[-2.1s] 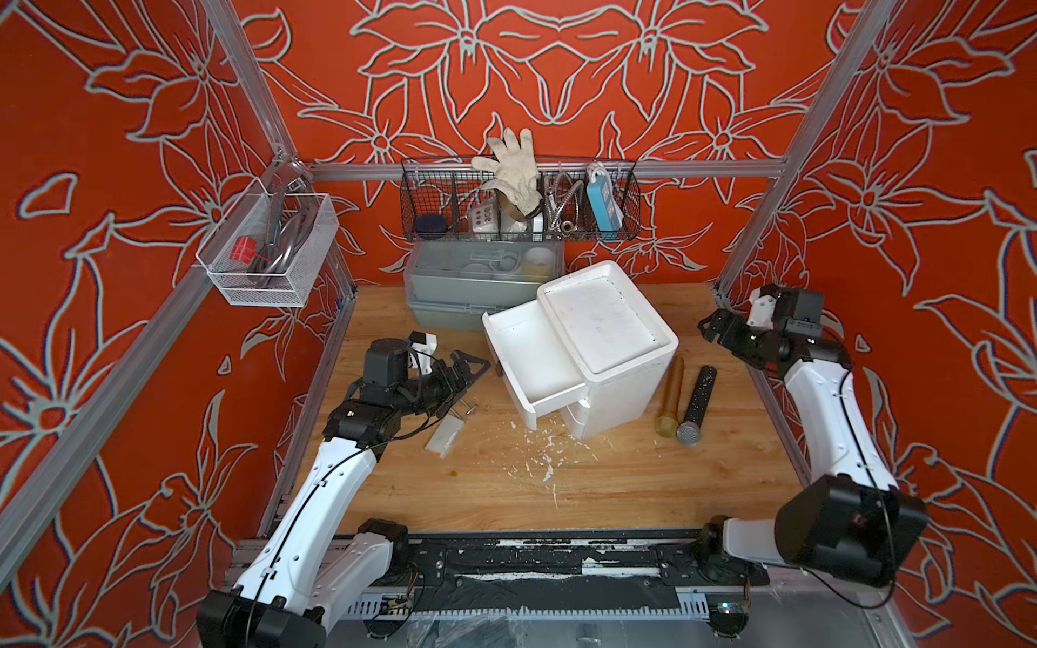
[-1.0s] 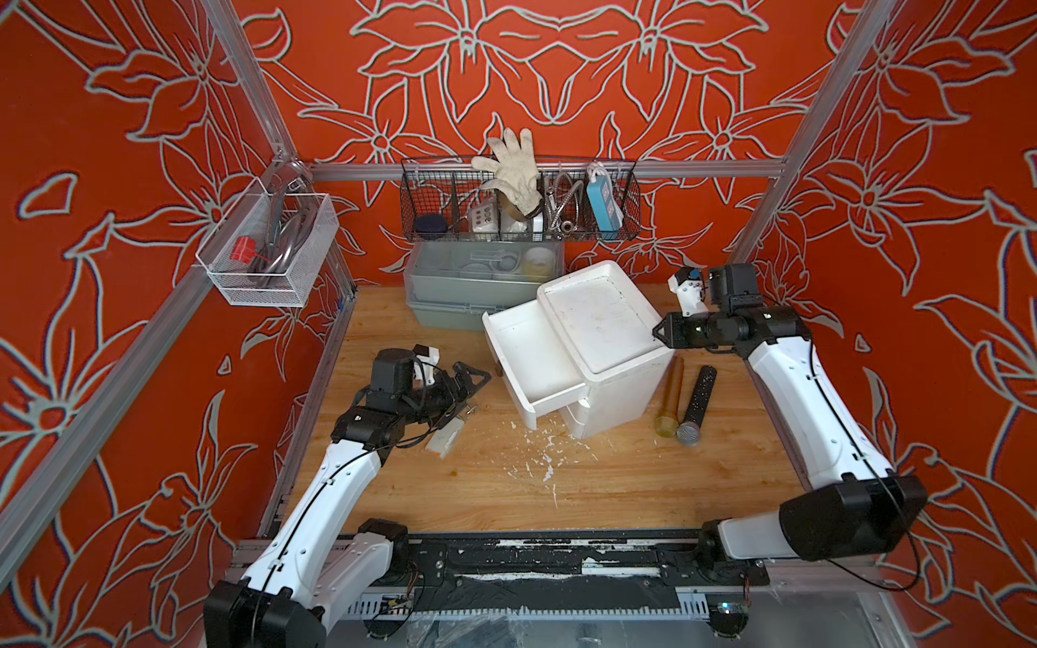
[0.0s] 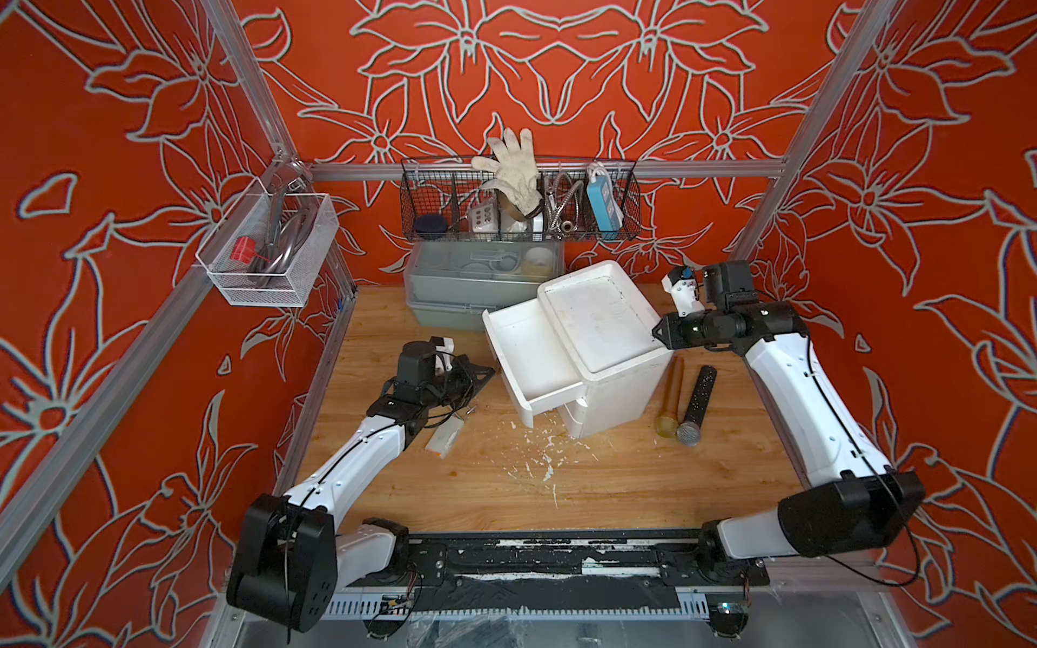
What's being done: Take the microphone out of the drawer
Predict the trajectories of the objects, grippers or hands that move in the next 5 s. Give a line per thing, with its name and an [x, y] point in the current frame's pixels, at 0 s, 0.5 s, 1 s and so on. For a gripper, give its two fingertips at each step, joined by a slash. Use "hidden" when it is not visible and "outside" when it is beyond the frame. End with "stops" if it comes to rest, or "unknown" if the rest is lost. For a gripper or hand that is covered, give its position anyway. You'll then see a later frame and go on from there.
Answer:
white drawer with brown tab: [546, 355] [570, 347] [598, 339] [598, 339] [598, 339] [598, 339] [598, 339] [598, 339] [598, 339] [593, 340] [587, 342]
white drawer with brown tab: [595, 360] [595, 360] [595, 360] [595, 360] [595, 360] [595, 360] [595, 360] [595, 360] [590, 361] [570, 369] [547, 378]
robot's left gripper: [493, 372]/[494, 371] [522, 355]/[522, 354] [553, 343]/[554, 342] [534, 362]/[544, 350] [530, 371]/[537, 360] [538, 367]/[542, 356] [547, 364]/[550, 354] [550, 363]/[551, 357] [548, 361]/[548, 360] [522, 370]/[522, 369] [500, 384]/[500, 383]

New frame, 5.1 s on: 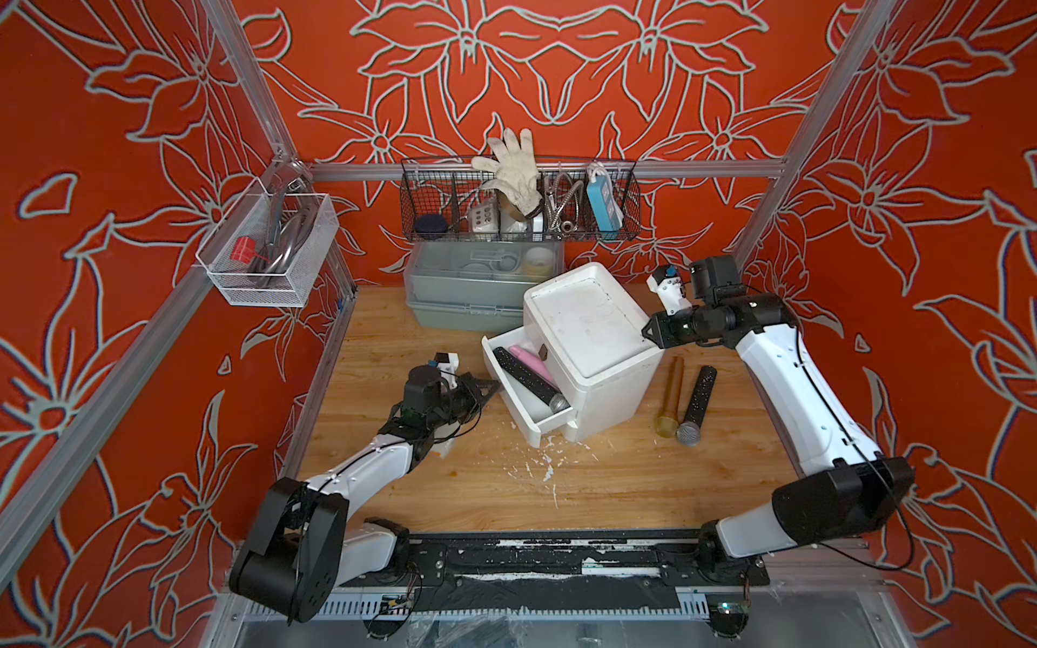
black microphone with silver head: [531, 381] [528, 382] [523, 384] [523, 384] [523, 384] [523, 384] [523, 384] [523, 383] [523, 382] [525, 379] [523, 356]
robot's left gripper: [498, 385]/[498, 384] [490, 389]/[490, 388] [485, 392]/[486, 391] [475, 403]/[487, 382] [472, 408]/[487, 380] [468, 408]/[478, 378] stops
robot's right gripper: [645, 332]/[652, 331] [645, 332]/[652, 331] [645, 332]/[651, 330] [642, 327]/[663, 325] [634, 313]/[660, 306] [537, 378]/[556, 360] [514, 399]/[528, 385] [519, 395]/[532, 380] [522, 400]/[534, 385] [524, 396]/[534, 384] [517, 375]/[529, 364]

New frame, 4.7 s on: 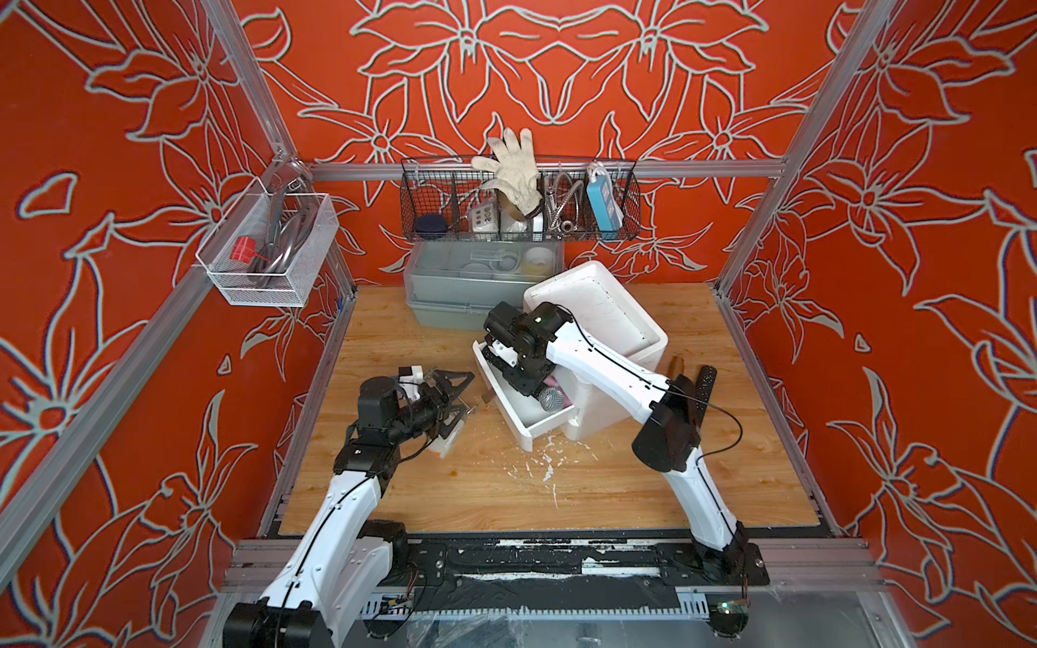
black microphone with silver head: [525, 374] [522, 340] [619, 304] [705, 316] [730, 366] [724, 405] [723, 411] stops
robot's left gripper: [465, 407]/[472, 376] [466, 407]/[473, 376] [471, 391]/[482, 365] [484, 399]/[499, 375] [489, 400]/[505, 377] [487, 397]/[503, 375] [486, 397]/[502, 375] [485, 398]/[501, 376] [484, 398]/[501, 376] [478, 402]/[494, 377] [468, 403]/[482, 376]
robot's right gripper: [522, 389]/[533, 378] [519, 354]/[532, 344] [597, 307]/[614, 301] [701, 317]/[721, 319] [727, 375]/[743, 384] [715, 408]/[730, 417] [712, 416]/[726, 425] [710, 415]/[726, 426] [713, 405]/[736, 420] [707, 323]/[731, 336] [595, 307]/[618, 303]

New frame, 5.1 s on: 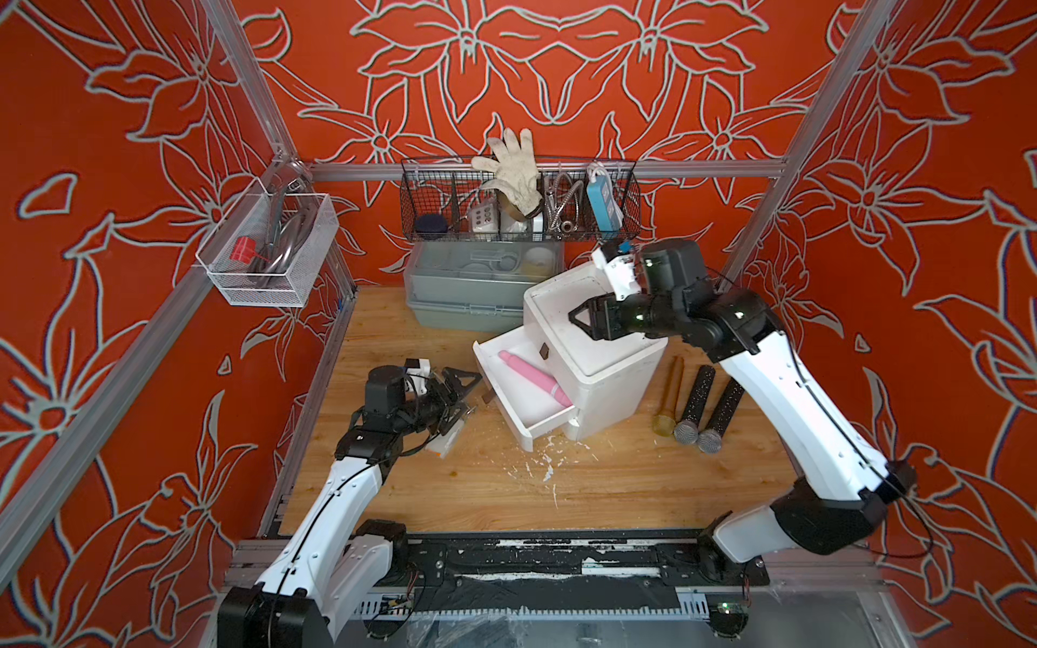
pink microphone: [538, 379] [538, 379] [538, 379] [541, 376] [539, 377] [535, 379] [535, 378] [536, 351] [552, 312] [615, 297] [718, 340]
robot's right gripper: [569, 317]/[592, 310] [509, 380]/[529, 365] [516, 386]/[531, 365] [524, 383]/[537, 360] [525, 383]/[538, 363] [525, 380]/[534, 371] [524, 378]/[533, 369] [522, 352]/[533, 344] [531, 310]/[544, 302] [609, 277]/[626, 272] [727, 309]/[745, 313]

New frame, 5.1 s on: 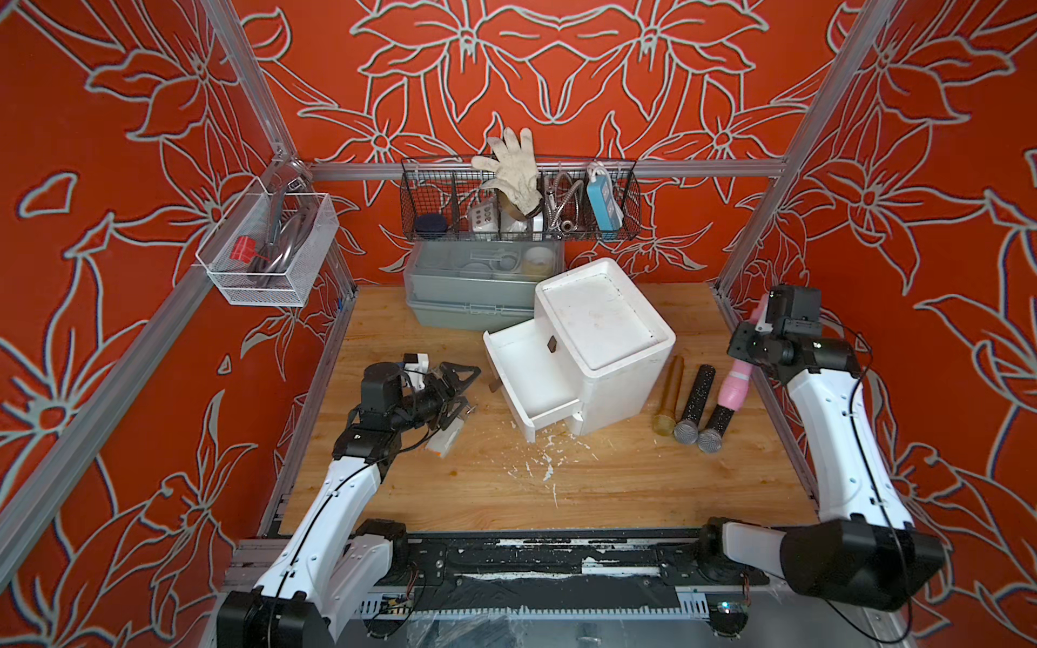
white drawer with brown tab: [541, 376] [541, 376] [541, 376] [541, 376] [541, 376] [541, 376] [541, 376] [541, 376] [541, 376] [545, 374] [561, 368]
pink microphone: [745, 352] [748, 401] [741, 434] [735, 441] stops
robot's left gripper: [467, 400]/[480, 371] [472, 392]/[485, 365] [474, 392]/[487, 365] [475, 392]/[488, 365] [474, 391]/[487, 365] [474, 392]/[487, 365] [469, 404]/[483, 376] [468, 408]/[478, 384] [472, 401]/[479, 384] [491, 397]/[494, 392] [514, 380]/[517, 376]
robot's right gripper: [740, 341]/[757, 347] [749, 399]/[761, 409] [738, 427]/[750, 437] [726, 427]/[750, 447] [738, 390]/[772, 421] [715, 320]/[745, 340] [650, 317]/[674, 324] [648, 326]/[663, 327] stops

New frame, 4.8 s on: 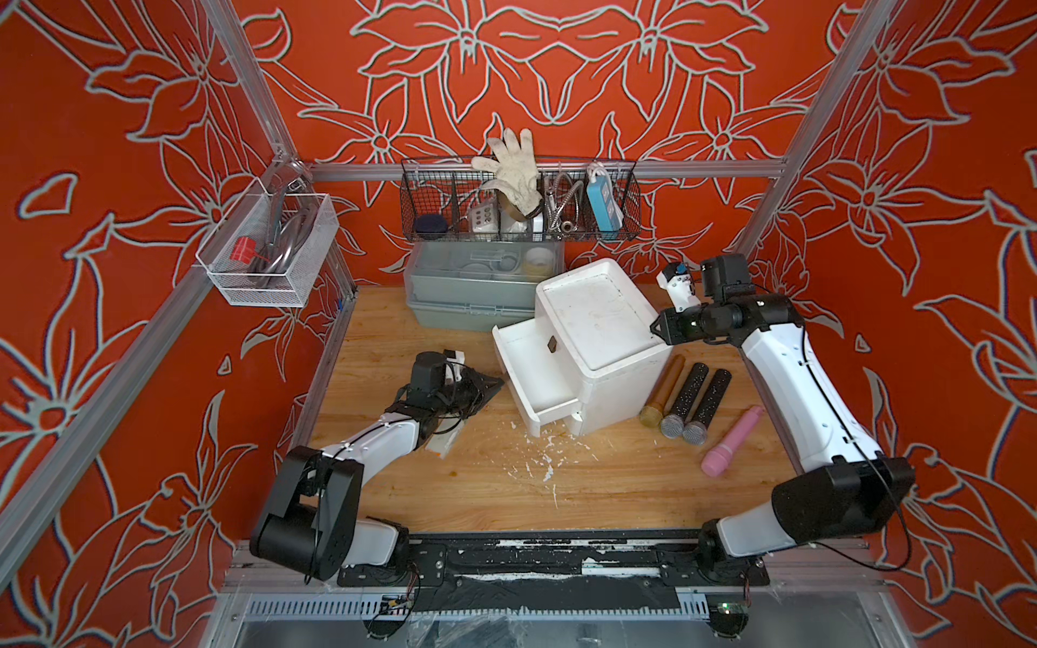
white drawer with brown tab: [549, 373] [574, 364] [595, 356] stops
robot's left gripper: [500, 386]/[503, 382] [534, 375]/[537, 370] [551, 370]/[556, 364] [536, 382]/[543, 373] [537, 390]/[544, 377] [546, 385]/[550, 374] stops

